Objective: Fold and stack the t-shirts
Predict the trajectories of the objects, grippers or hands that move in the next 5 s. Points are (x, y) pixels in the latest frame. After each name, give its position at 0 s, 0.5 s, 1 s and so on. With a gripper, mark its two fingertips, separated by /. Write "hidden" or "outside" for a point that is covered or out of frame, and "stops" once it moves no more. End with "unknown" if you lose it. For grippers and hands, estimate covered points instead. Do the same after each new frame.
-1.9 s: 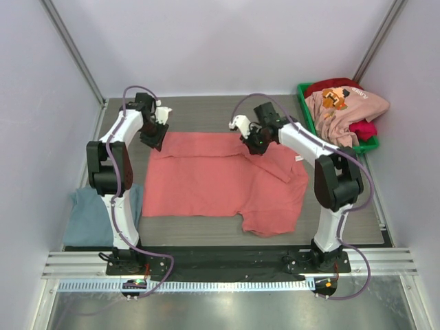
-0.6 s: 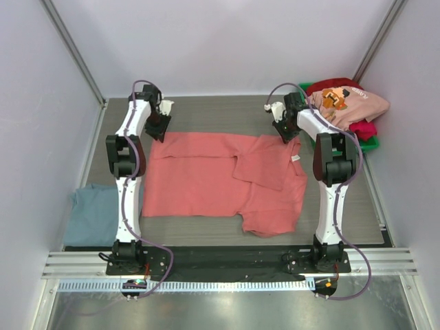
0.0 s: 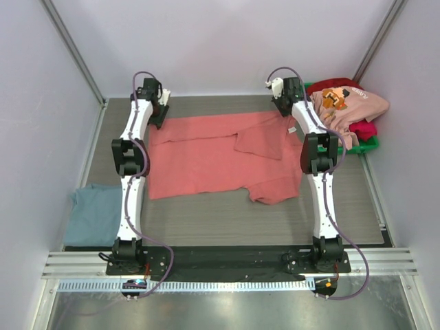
robot's left gripper: (150, 125)/(159, 128) (145, 107)/(160, 112) (138, 128)/(148, 131) (139, 180)/(149, 184) (146, 185)/(153, 188) (150, 189)/(151, 189) (151, 190)/(151, 190) (151, 190)/(151, 190) (151, 190)/(151, 190) (150, 189)/(151, 190) (151, 171)/(152, 171)
robot's right gripper: (284, 113)/(285, 112) (282, 105)/(285, 104) (286, 113)/(291, 110) (283, 144)/(288, 140) (284, 158)/(289, 153) (285, 163)/(289, 158) (280, 193)/(285, 184) (275, 198)/(279, 188) (272, 197)/(274, 192) (277, 185)/(277, 185) (281, 169)/(281, 169)

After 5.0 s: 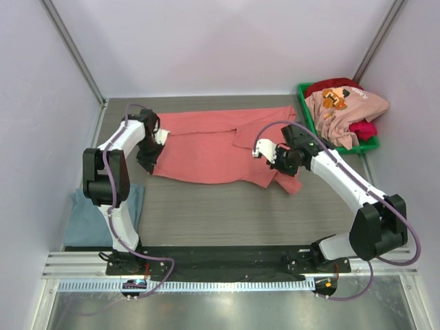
salmon red t-shirt: (225, 146) (225, 141) (225, 136) stops
robot's left gripper: (151, 173)/(152, 173) (153, 154)/(153, 154) (153, 139)/(153, 139) (144, 135)/(154, 138) (152, 150)/(157, 152) (152, 155)/(157, 158) (151, 155)/(156, 157) (150, 155)/(156, 158) (150, 145)/(156, 148) (152, 156)/(157, 159) (151, 157)/(156, 159)
robot's right gripper: (281, 171)/(281, 171) (280, 138)/(280, 138) (277, 114)/(277, 114) (270, 108)/(273, 103) (286, 132)/(291, 128) (293, 147)/(297, 144) (298, 154)/(298, 154) (300, 152)/(301, 151) (278, 123)/(282, 120) (259, 129)/(263, 126) (252, 130)/(256, 127)

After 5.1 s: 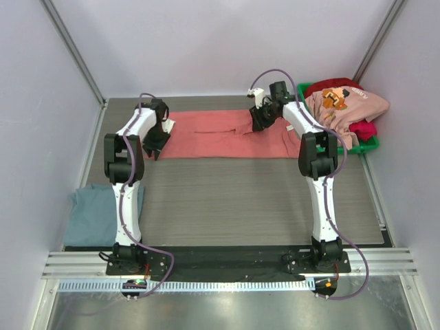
salmon red t-shirt: (224, 134) (224, 134) (224, 134) (224, 134) (224, 134) (224, 134) (224, 134) (224, 136) (224, 146) (225, 159) (228, 166)
robot's left gripper: (151, 157)/(156, 159) (151, 157)/(157, 159) (151, 157)/(156, 159) (151, 157)/(156, 159) (145, 139)/(155, 146) (147, 155)/(152, 161) (148, 157)/(152, 163) (148, 160)/(148, 160) (163, 187)/(163, 187) (184, 216)/(184, 216) (211, 228)/(211, 228)
robot's right gripper: (253, 130)/(257, 127) (253, 128)/(257, 125) (256, 130)/(257, 129) (252, 125)/(252, 125) (251, 113)/(256, 108) (258, 122)/(263, 118) (260, 124)/(265, 120) (261, 134)/(266, 130) (273, 131)/(279, 128) (274, 137)/(279, 135) (269, 125)/(273, 123)

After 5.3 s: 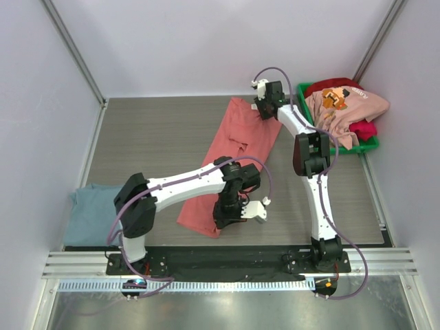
salmon red t-shirt: (230, 166) (230, 169) (230, 171) (230, 171) (230, 171) (230, 171) (230, 171) (231, 166) (233, 153) (233, 143) (233, 141)
robot's left gripper: (220, 229)/(220, 230) (251, 226)/(251, 228) (248, 166)/(252, 184) (181, 172)/(196, 169) (181, 216)/(194, 208) (189, 222)/(198, 217) (192, 226)/(199, 222) (195, 226)/(195, 226) (201, 174)/(201, 174) (205, 140)/(205, 140) (206, 141)/(206, 141)
robot's right gripper: (261, 116)/(265, 114) (245, 113)/(249, 110) (246, 99)/(254, 96) (260, 140)/(268, 140) (258, 214)/(266, 218) (254, 231)/(262, 235) (251, 234)/(258, 238) (255, 234)/(255, 234) (259, 190)/(259, 190) (261, 155)/(261, 155) (260, 146)/(260, 146)

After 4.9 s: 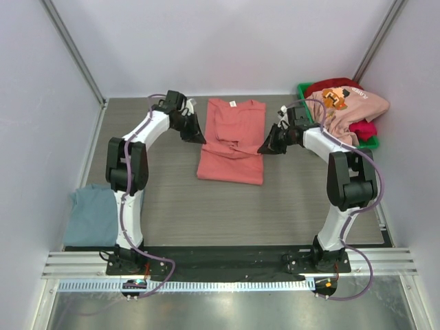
salmon red t-shirt: (233, 142) (234, 141) (234, 141) (234, 141) (234, 141) (234, 141) (233, 139) (232, 140) (232, 140) (233, 129) (234, 130)
robot's left gripper: (205, 142)/(205, 142) (196, 141)/(204, 138) (192, 174)/(200, 168) (198, 177)/(206, 171) (199, 177)/(205, 173) (203, 177)/(203, 177) (202, 164)/(202, 164) (202, 163)/(202, 163) (201, 150)/(202, 150) (196, 113)/(206, 110) (193, 133)/(204, 129)
robot's right gripper: (260, 152)/(260, 152) (258, 139)/(268, 144) (263, 180)/(271, 187) (258, 177)/(266, 185) (255, 177)/(260, 183) (260, 181)/(260, 181) (264, 166)/(264, 166) (266, 158)/(266, 158) (262, 146)/(262, 146) (253, 104)/(262, 109) (251, 111)/(258, 115)

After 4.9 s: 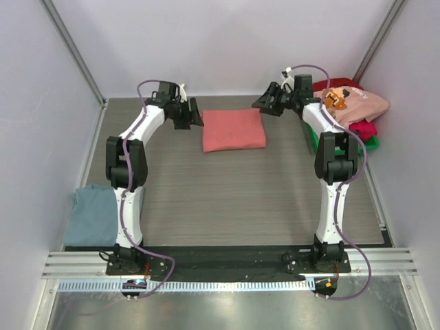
salmon red t-shirt: (234, 130) (234, 130) (234, 130) (229, 141) (206, 166) (179, 188) (154, 204) (130, 202) (117, 205) (109, 207) (105, 208)
robot's left gripper: (191, 128)/(203, 125) (198, 140)/(209, 134) (211, 135)/(213, 133) (207, 147)/(207, 147) (182, 165)/(183, 165) (159, 182)/(159, 182) (136, 195)/(136, 195) (110, 192)/(111, 192) (92, 195)/(92, 196) (82, 202)/(82, 202) (74, 204)/(77, 205)
robot's right gripper: (252, 107)/(259, 112) (250, 128)/(257, 133) (250, 130)/(256, 133) (254, 126)/(262, 129) (268, 125)/(277, 127) (270, 129)/(279, 130) (271, 139)/(280, 140) (270, 144)/(279, 145) (268, 141)/(277, 142) stops

